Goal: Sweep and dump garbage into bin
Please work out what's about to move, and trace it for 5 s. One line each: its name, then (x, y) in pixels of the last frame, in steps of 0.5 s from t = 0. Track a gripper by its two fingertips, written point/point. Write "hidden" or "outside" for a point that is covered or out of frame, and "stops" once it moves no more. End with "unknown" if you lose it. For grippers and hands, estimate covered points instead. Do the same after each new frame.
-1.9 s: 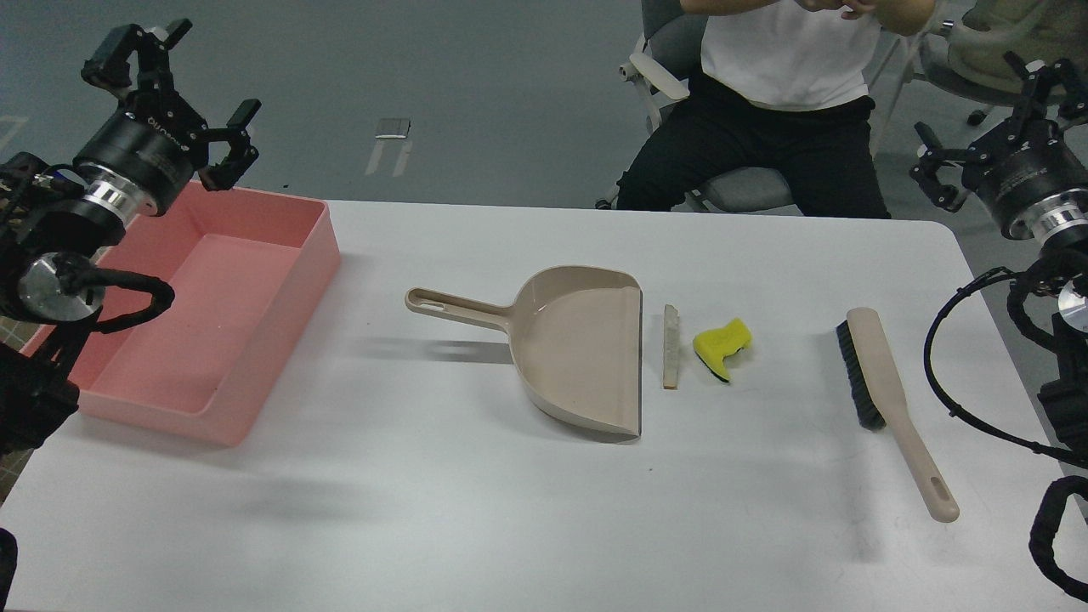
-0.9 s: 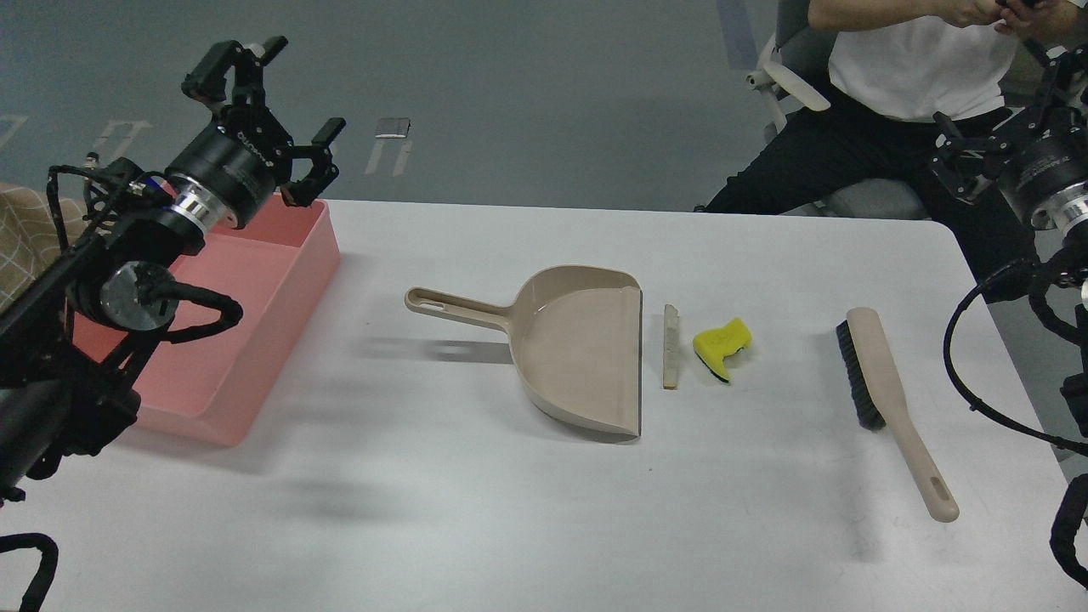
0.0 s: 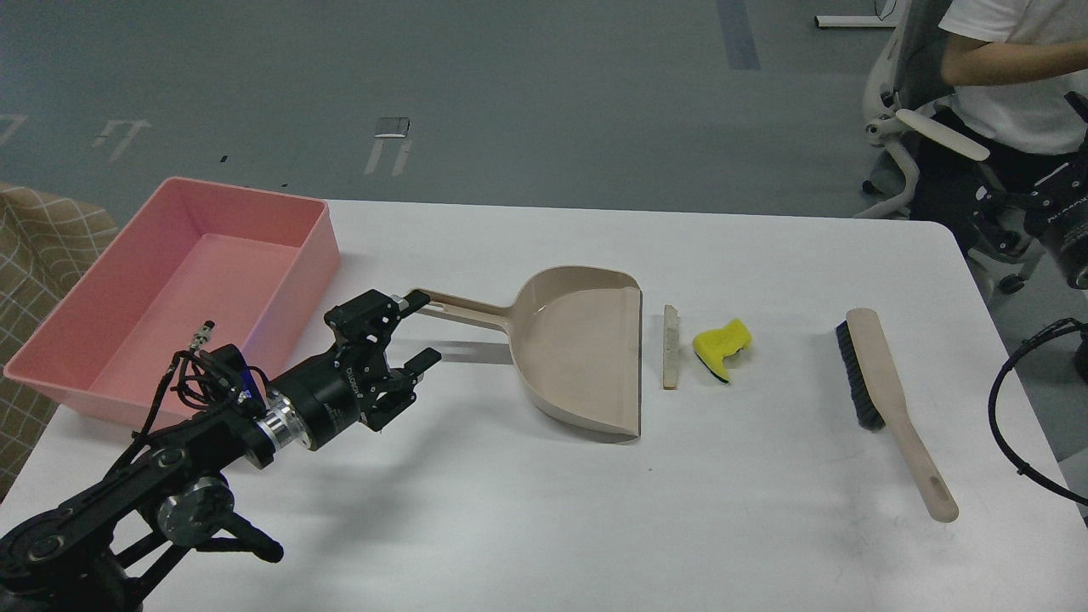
beige dustpan: (559, 343) (559, 343) (559, 343) (561, 340) (563, 337) (563, 337) (563, 337) (567, 323) (577, 288) (593, 266) (582, 303)
robot's left gripper: (417, 297)/(429, 347) (424, 279)/(432, 326) (442, 283)/(448, 315) (447, 285)/(450, 305) (433, 276)/(441, 323) (435, 256)/(446, 307) (437, 251)/(446, 286) (444, 260)/(449, 279) (446, 263)/(447, 268) (465, 236)/(465, 239) (457, 269)/(457, 271)
robot's right gripper: (1075, 95)/(987, 159) (1081, 96)/(992, 161) (1084, 96)/(995, 161) (1085, 97)/(996, 162) (1082, 109)/(994, 173) (1080, 114)/(994, 178) (1075, 116)/(989, 179) (1072, 121)/(987, 184) (1075, 121)/(989, 184) outside/(1032, 176) (1063, 198)/outside

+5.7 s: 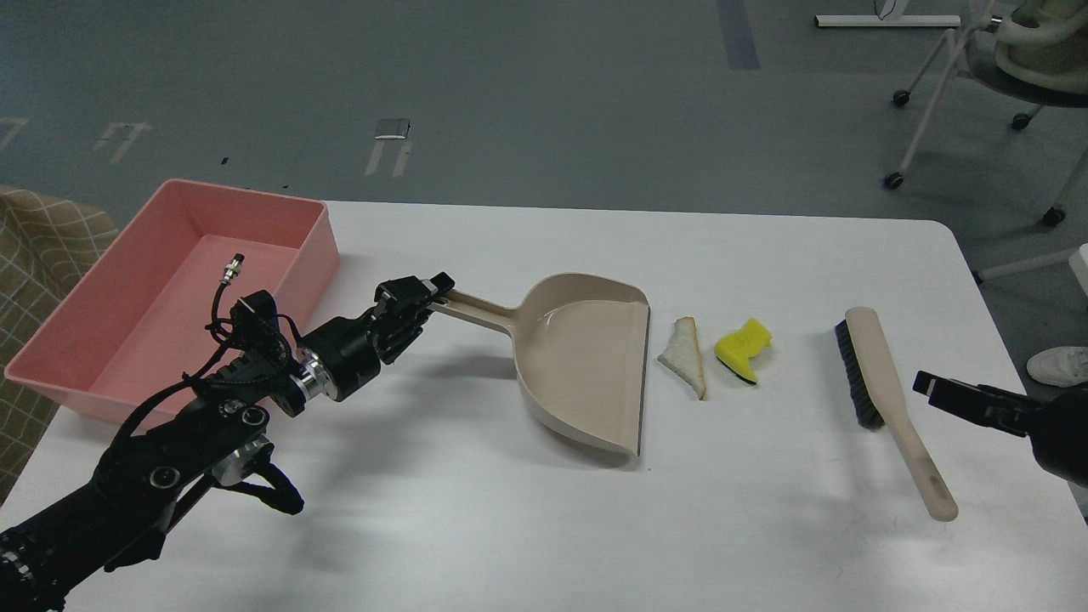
beige dustpan: (566, 354) (568, 350) (561, 355) (559, 355) (558, 355) (557, 354) (556, 353) (552, 327) (511, 241) (361, 169) (141, 151)
beige hand brush: (889, 401) (889, 401) (891, 403) (891, 403) (827, 390) (740, 371) (651, 351) (652, 320) (781, 320) (870, 317) (901, 297)
triangular bread slice: (685, 357) (685, 357) (685, 357) (685, 357) (658, 360) (621, 365) (581, 370) (546, 359) (510, 279) (369, 211) (167, 194)
yellow sponge piece: (743, 348) (743, 348) (743, 348) (743, 348) (707, 346) (658, 343) (605, 340) (552, 321) (515, 239) (360, 170) (137, 156)
robot's left gripper: (447, 286)/(446, 288) (448, 285)/(447, 287) (441, 288)/(441, 291) (441, 289)/(440, 292) (441, 292)/(440, 294) (438, 290)/(438, 293) (437, 288)/(437, 291) (428, 277)/(427, 282) (393, 224)/(394, 230) (159, 131)/(164, 138) outside
robot's right gripper: (916, 381)/(971, 395) (884, 417)/(924, 427) (878, 436)/(907, 443) (881, 428)/(906, 433) (881, 423)/(889, 424) (786, 406)/(796, 408) (651, 379)/(661, 380) (646, 332)/(656, 332) (790, 325)/(800, 328) (871, 359)/(882, 364) (891, 332)/(902, 338)

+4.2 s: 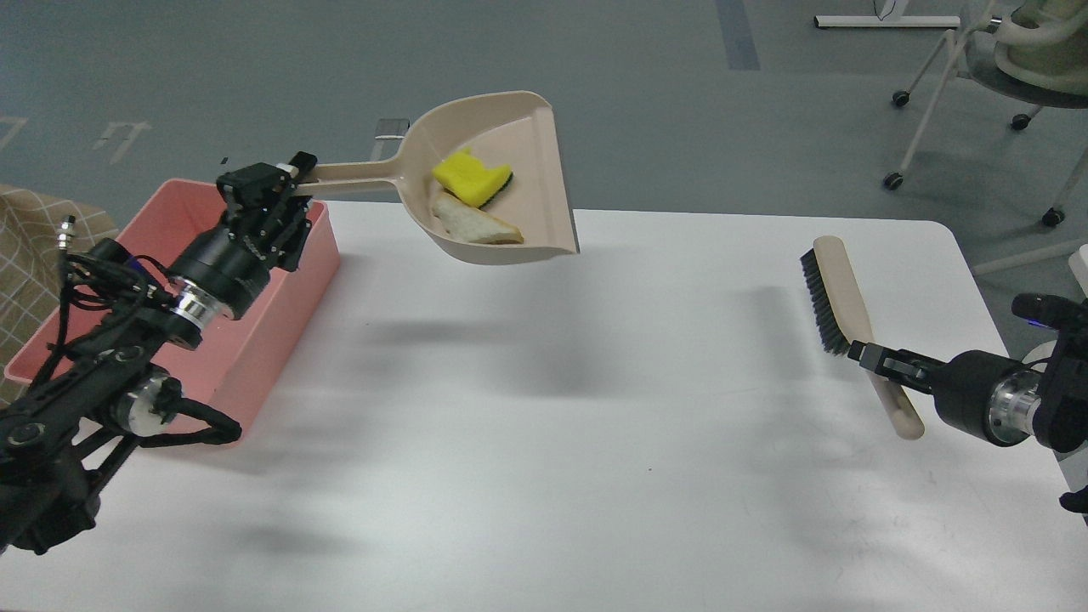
beige dustpan: (471, 179) (251, 160) (98, 179) (78, 253) (71, 179) (151, 105) (422, 159) (649, 297) (605, 340) (593, 347) (589, 348)
beige hand brush: (855, 326) (885, 307) (909, 289) (911, 286) (912, 286) (924, 291) (968, 308) (1008, 344) (973, 370) (947, 385) (923, 399)
triangular bread slice: (471, 219) (269, 203) (121, 223) (111, 300) (190, 314) (222, 320) hidden (219, 323) stops
yellow sponge piece: (473, 177) (249, 163) (92, 183) (221, 306) (221, 346) (220, 362) hidden (219, 364) stops
robot's left gripper: (305, 160)/(308, 167) (33, 135)/(39, 141) outside outside outside outside (236, 105)/(240, 112) (514, 241)/(514, 247) (475, 294)/(474, 300) (462, 282)/(460, 318) (442, 265)/(441, 309)
robot's right gripper: (852, 351)/(862, 355) (865, 359)/(876, 364) (905, 310)/(915, 318) (905, 306)/(915, 313) (908, 303)/(918, 311) (910, 316)/(919, 323) (953, 335)/(963, 343) (1000, 366)/(1012, 374) (968, 393)/(981, 399) (942, 408)/(956, 414) (921, 406)/(961, 425)

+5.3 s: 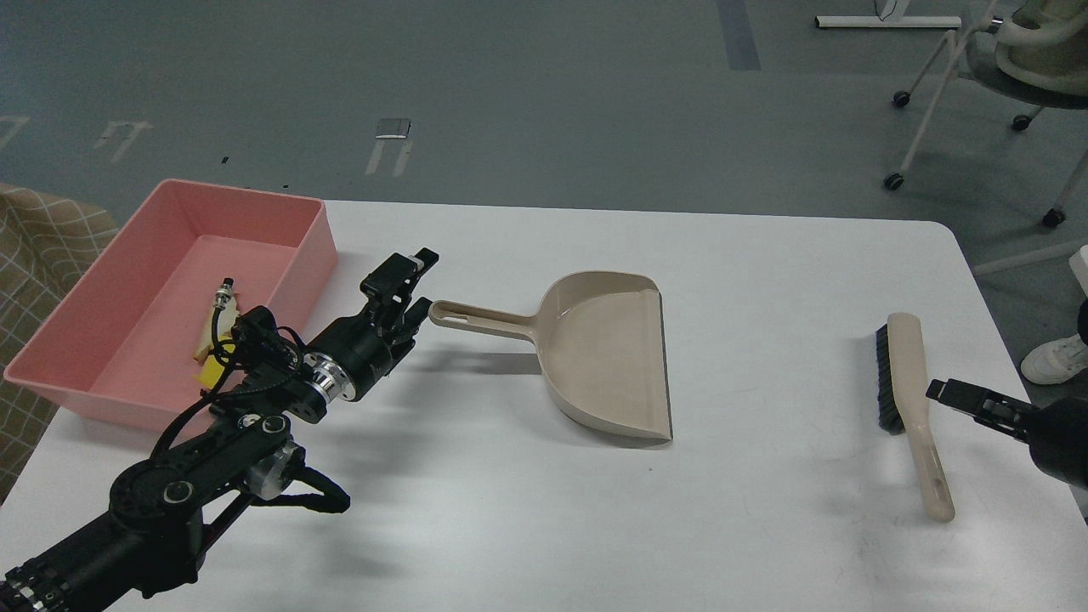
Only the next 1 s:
robot's left gripper: (430, 255)/(429, 300) (371, 182)/(380, 234) (175, 14)/(244, 87)
robot's right gripper: (927, 387)/(978, 412) (1019, 229)/(1058, 277) (1080, 59)/(1032, 138)

